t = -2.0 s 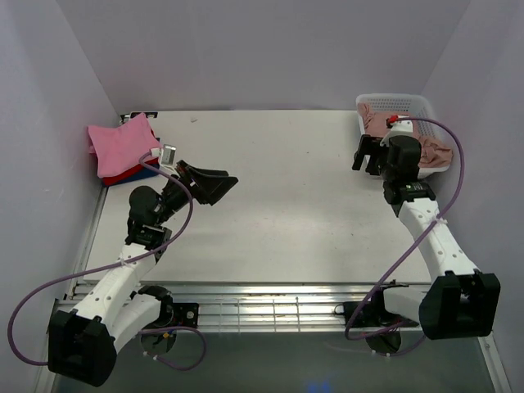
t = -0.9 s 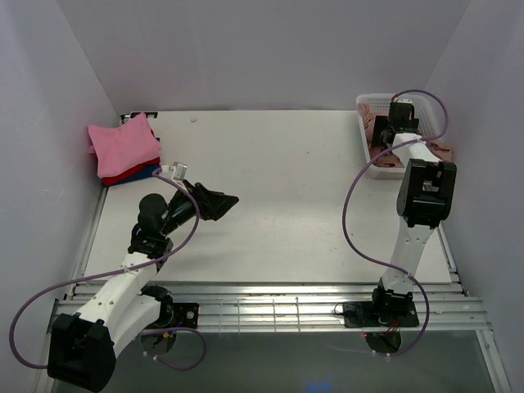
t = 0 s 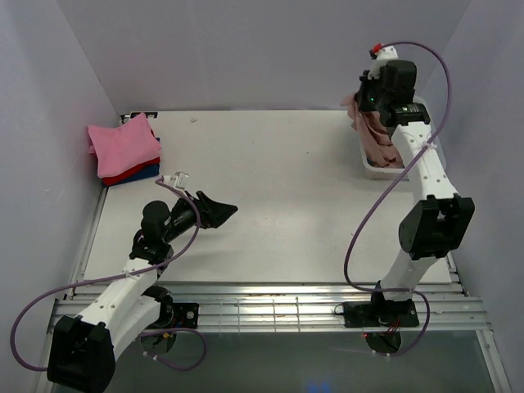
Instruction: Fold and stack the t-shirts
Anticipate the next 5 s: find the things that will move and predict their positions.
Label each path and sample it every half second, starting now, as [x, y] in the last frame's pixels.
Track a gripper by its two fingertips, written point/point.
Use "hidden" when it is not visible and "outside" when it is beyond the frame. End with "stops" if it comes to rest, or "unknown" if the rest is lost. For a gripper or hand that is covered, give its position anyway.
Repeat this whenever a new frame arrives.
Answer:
dusty pink t-shirt: [383, 133] [228, 129] [261, 201] [287, 229] [290, 232] [290, 232] [290, 232] [286, 231] [254, 205] [249, 184] [251, 195]
robot's left gripper: [223, 206]/[236, 208] [222, 211]/[235, 212] [213, 207]/[229, 208] [202, 213]/[221, 209] [187, 210]/[208, 203] [188, 217]/[209, 210] [187, 216]/[208, 209] [187, 215]/[208, 209] [186, 216]/[207, 209] [188, 217]/[208, 209] [197, 211]/[215, 205]
robot's right gripper: [357, 97]/[357, 97] [281, 79]/[281, 79] [326, 204]/[327, 204] [296, 189]/[310, 183] [242, 241]/[251, 230] [227, 220]/[235, 209] [232, 225]/[240, 215] [233, 220]/[233, 220] [225, 181]/[225, 181] [300, 84]/[300, 84] [354, 166]/[354, 166]

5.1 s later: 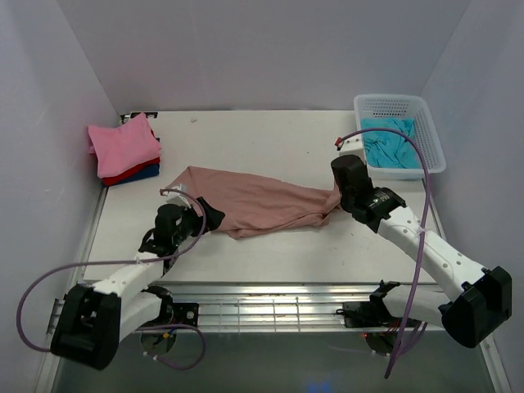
dusty pink t-shirt: [250, 201] [250, 201] [250, 201] [250, 201] [250, 201] [250, 201] [250, 201] [250, 201] [252, 202] [257, 204] [280, 190]
robot's left gripper: [205, 219]/[223, 214] [210, 224]/[231, 221] [217, 216]/[236, 215] [220, 215]/[225, 215] [221, 212]/[221, 212] [213, 199]/[224, 198] [216, 217]/[225, 217] [216, 217]/[226, 217] [221, 214]/[221, 214] [214, 185]/[214, 185] [198, 175]/[198, 175]
robot's right gripper: [355, 177]/[355, 177] [345, 178]/[345, 178] [342, 182]/[342, 182] [340, 185]/[340, 185] [337, 187]/[337, 187] [338, 186]/[338, 186] [339, 185]/[339, 185] [339, 187]/[339, 187] [338, 188]/[338, 188] [348, 170]/[348, 170] [366, 138]/[366, 138]

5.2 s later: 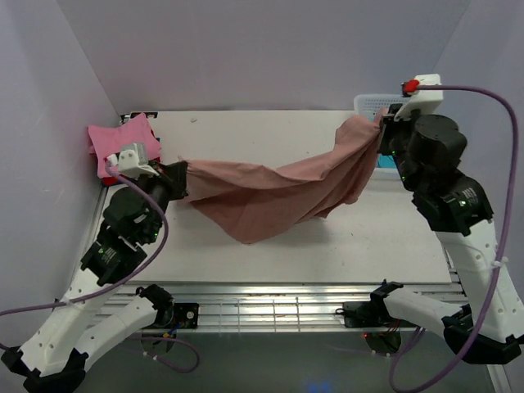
dusty pink t-shirt: [288, 184] [303, 192] [319, 225] [300, 239] [282, 227] [278, 223] [278, 223] [278, 221] [277, 222] [275, 227] [275, 226]
robot's left gripper: [185, 161]/[185, 161] [158, 157]/[158, 157] [119, 186]/[119, 186] [178, 148]/[178, 148] [186, 162]/[196, 158] [185, 138]/[207, 130] [244, 183]/[264, 180] [250, 189]/[270, 185] [248, 190]/[268, 186] [237, 202]/[258, 198] [236, 203]/[257, 198]
robot's right gripper: [384, 119]/[384, 119] [490, 108]/[490, 108] [506, 135]/[507, 135] [399, 110]/[399, 110] [336, 123]/[340, 123] [333, 128]/[340, 126] [325, 149]/[325, 149] [304, 154]/[304, 154] [299, 150]/[299, 150] [306, 166]/[306, 166] [305, 155]/[306, 155]

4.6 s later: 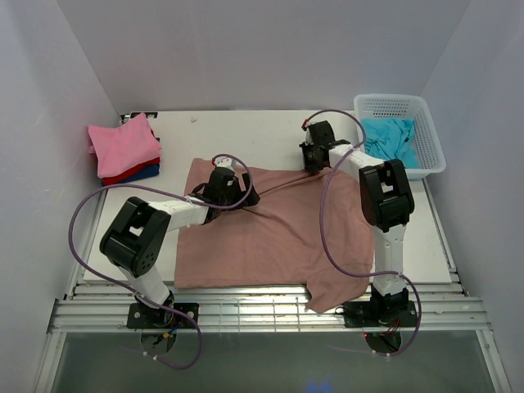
robot's right gripper: [307, 170]/[307, 170] [302, 144]/[304, 144] [301, 154]/[306, 153] [307, 156]/[309, 156] [302, 155]/[302, 155] [304, 145]/[306, 145] [309, 155]/[315, 154] [290, 146]/[295, 144] [284, 156]/[289, 154] [286, 155]/[293, 153] [290, 158]/[292, 157]

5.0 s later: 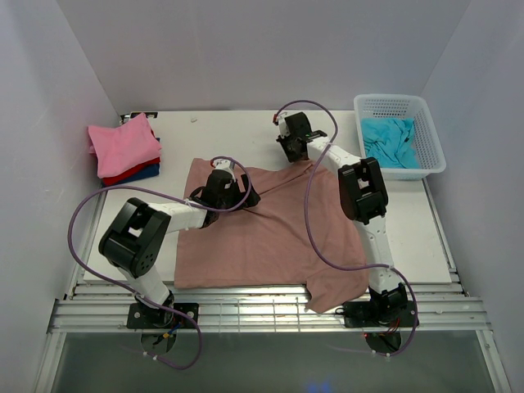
dusty pink t-shirt: [276, 227] [276, 226] [277, 222] [277, 223] [277, 223] [277, 223] [277, 223] [276, 222] [275, 218] [274, 214] [273, 209]
robot's left gripper: [238, 203]/[259, 199] [236, 204]/[257, 200] [236, 204]/[257, 200] [236, 204]/[256, 200] [231, 203]/[253, 199] [214, 175]/[229, 172] [217, 178]/[217, 178] [215, 178]/[215, 178] [203, 177]/[203, 177] [205, 172]/[205, 172] [210, 161]/[210, 161]
robot's right gripper: [291, 158]/[291, 157] [290, 152]/[290, 152] [295, 118]/[295, 118] [303, 141]/[309, 139] [316, 121]/[322, 120] [310, 137]/[310, 137] [300, 129]/[300, 129] [297, 144]/[297, 144] [315, 141]/[315, 141] [322, 137]/[322, 137] [322, 130]/[322, 130]

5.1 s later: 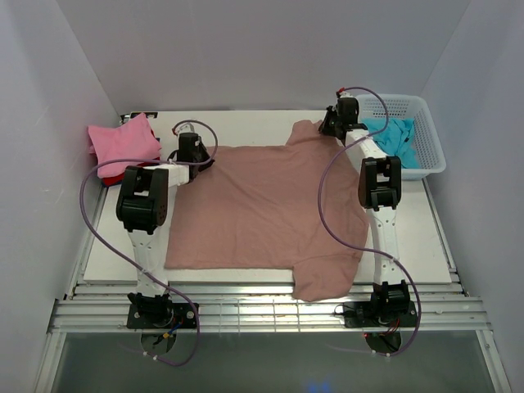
robot's left gripper: [210, 160]/[210, 160] [209, 159]/[213, 157] [194, 150]/[214, 142] [184, 151]/[205, 146] [181, 146]/[202, 141] [176, 148]/[198, 144] [180, 148]/[192, 146] [187, 146]/[187, 146] [186, 143]/[186, 143] [182, 142]/[182, 142] [184, 153]/[184, 153]
robot's right gripper: [321, 128]/[322, 128] [323, 121]/[328, 122] [325, 113]/[334, 113] [323, 133]/[333, 132] [324, 132]/[329, 132] [329, 133]/[329, 133] [330, 134]/[330, 134] [329, 133]/[329, 133] [332, 110]/[332, 110] [336, 124]/[336, 124] [338, 141]/[338, 141]

